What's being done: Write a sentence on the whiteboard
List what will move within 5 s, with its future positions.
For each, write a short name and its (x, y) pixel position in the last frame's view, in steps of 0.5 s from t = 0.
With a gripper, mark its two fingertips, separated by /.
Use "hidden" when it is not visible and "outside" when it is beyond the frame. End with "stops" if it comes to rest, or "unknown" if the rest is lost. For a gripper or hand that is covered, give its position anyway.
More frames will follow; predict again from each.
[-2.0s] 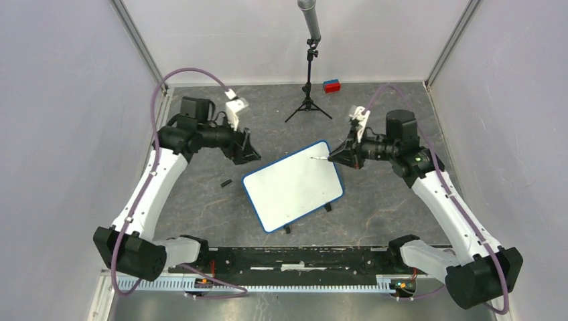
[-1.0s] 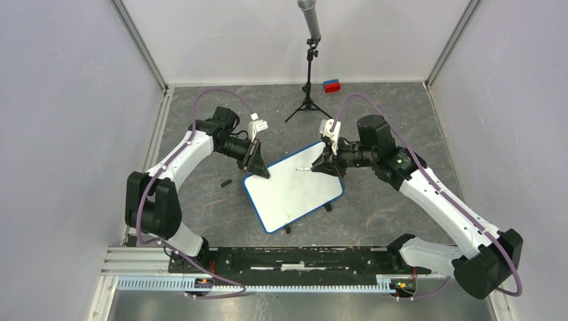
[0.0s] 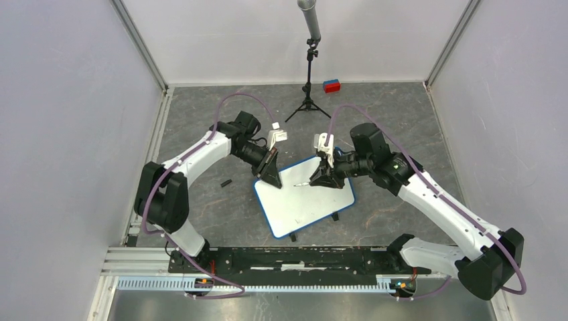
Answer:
white marker pen: (308, 184) (302, 188) (288, 189) (276, 190) (272, 188) (272, 186) (275, 182) (278, 181) (274, 184) (275, 189) (277, 193)
robot's left gripper: (281, 185)/(282, 186) (259, 173)/(262, 175) (259, 178)/(261, 180) stops
robot's right gripper: (310, 182)/(310, 180) (304, 186)/(304, 185) (285, 191)/(285, 189) (276, 190)/(276, 188) (271, 189)/(271, 188) (271, 186)/(272, 184) (276, 179)/(277, 177) (278, 181)/(278, 179) (274, 184)/(274, 183) (273, 185)/(274, 183) (279, 199)/(279, 198)

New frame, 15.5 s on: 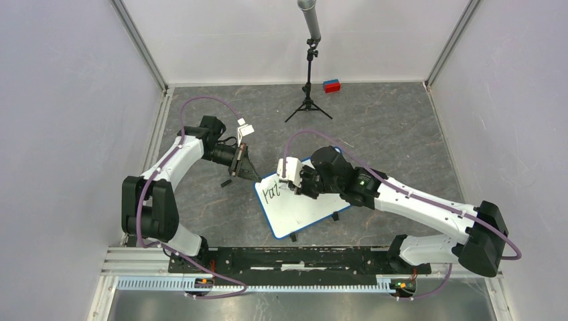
white marker pen: (290, 188) (292, 186) (293, 184) (293, 187) (294, 191) (294, 183) (295, 176) (295, 182) (299, 191) (297, 181) (298, 180)
robot's right gripper: (291, 186)/(292, 185) (294, 183)/(294, 181) (293, 182)/(293, 180) (291, 180)/(291, 179) (294, 189)/(295, 188) (295, 185)/(296, 183) (296, 173)/(296, 172) (296, 181)/(297, 179) (299, 191)/(299, 190) (296, 180)/(296, 178) (297, 178)/(298, 176)

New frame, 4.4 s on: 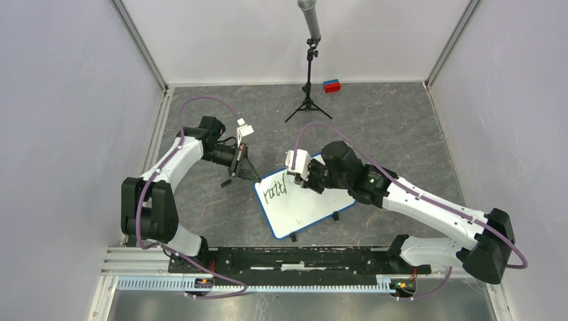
white marker pen: (297, 181) (297, 179) (301, 184) (304, 188) (307, 183) (310, 179) (310, 176) (306, 180) (308, 182) (310, 184) (311, 186)
robot's right gripper: (296, 180)/(296, 178) (297, 178)/(297, 176) (300, 177)/(301, 175) (302, 190)/(302, 188) (311, 175)/(311, 173) (312, 175)/(313, 173) (310, 175)/(311, 174) (304, 178)/(305, 177) (308, 183)/(308, 181) (310, 173)/(310, 172) (311, 180)/(311, 179)

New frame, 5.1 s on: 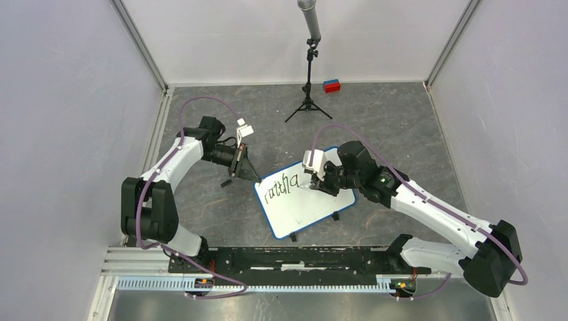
white marker pen: (311, 186) (308, 185) (309, 181) (311, 178) (312, 180) (314, 183) (316, 181) (318, 177) stops
robot's right gripper: (311, 184)/(311, 183) (305, 189)/(306, 187) (310, 177)/(311, 176) (310, 177)/(311, 175) (313, 176)/(313, 174) (313, 181)/(314, 180) (317, 180)/(317, 178) (318, 175)/(319, 173) (318, 175)/(319, 173) (318, 170)/(319, 169) (318, 176)/(319, 174)

